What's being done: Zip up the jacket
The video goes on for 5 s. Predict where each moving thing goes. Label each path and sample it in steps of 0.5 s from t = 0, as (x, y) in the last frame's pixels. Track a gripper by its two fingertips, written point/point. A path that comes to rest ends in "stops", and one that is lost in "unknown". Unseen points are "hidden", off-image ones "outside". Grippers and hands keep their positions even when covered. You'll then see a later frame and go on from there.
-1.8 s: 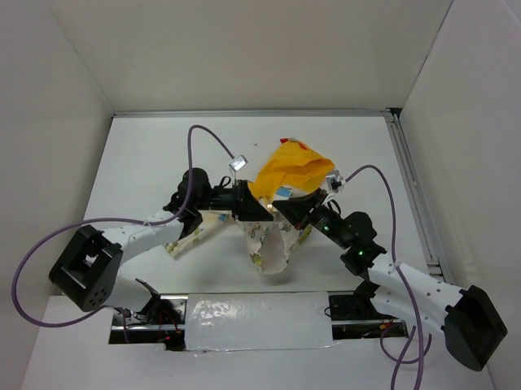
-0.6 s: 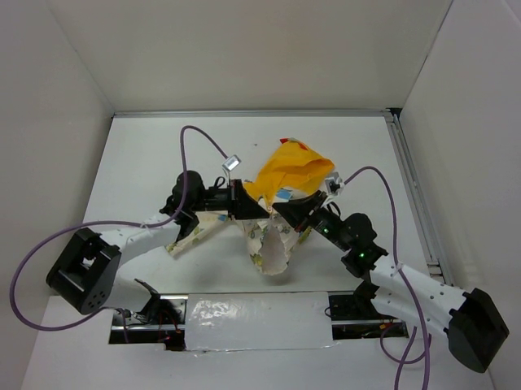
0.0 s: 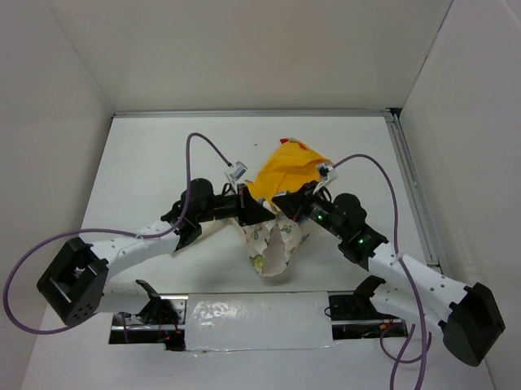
robot's left gripper: (275, 215)/(275, 215) (268, 204)/(268, 204) (262, 197)/(262, 197) (258, 196)/(258, 196) (258, 197)/(258, 197) (258, 196)/(258, 196) (259, 201)/(259, 201) (258, 222)/(258, 222) stops
robot's right gripper: (272, 198)/(275, 197) (277, 205)/(295, 200) (260, 216)/(288, 203) (266, 203)/(296, 193) (258, 202)/(284, 191) (262, 195)/(284, 187) (258, 190)/(275, 183) (270, 191)/(281, 187) (254, 210)/(263, 206) stops

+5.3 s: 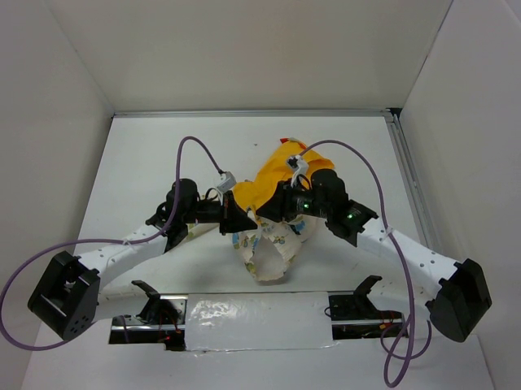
robot's left gripper: (257, 224)/(257, 224) (257, 223)/(257, 223) (256, 223)/(256, 223) (253, 222)/(253, 222) (256, 231)/(256, 231) (238, 214)/(251, 226) (239, 206)/(254, 227) (238, 188)/(255, 212) (245, 191)/(255, 207) (249, 198)/(249, 198) (244, 199)/(244, 199)
robot's right gripper: (256, 212)/(261, 210) (259, 210)/(259, 210) (257, 204)/(257, 204) (258, 199)/(258, 199) (255, 208)/(255, 208) (252, 194)/(252, 194) (257, 188)/(257, 188) (253, 191)/(253, 191) (252, 186)/(252, 186) (253, 184)/(253, 184) (260, 179)/(260, 179)

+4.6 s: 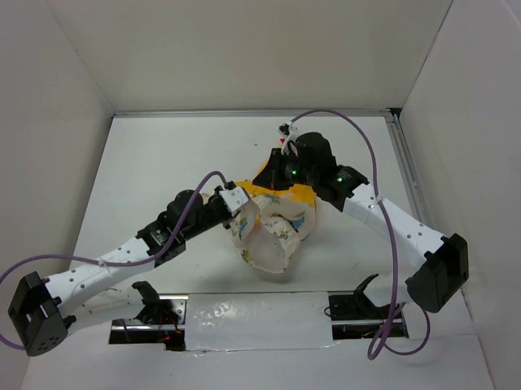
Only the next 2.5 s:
yellow and cream hooded jacket: (265, 206) (258, 200) (253, 200) (254, 207) stops
robot's left gripper: (250, 199)/(250, 199) (243, 200)/(243, 200) (240, 228)/(240, 228) (229, 234)/(244, 255) (210, 215)/(234, 219) (184, 201)/(206, 196)
robot's right gripper: (254, 181)/(254, 181) (265, 175)/(265, 175) (306, 96)/(306, 96) (312, 106)/(335, 114) (321, 135)/(343, 146) (332, 160)/(356, 172)

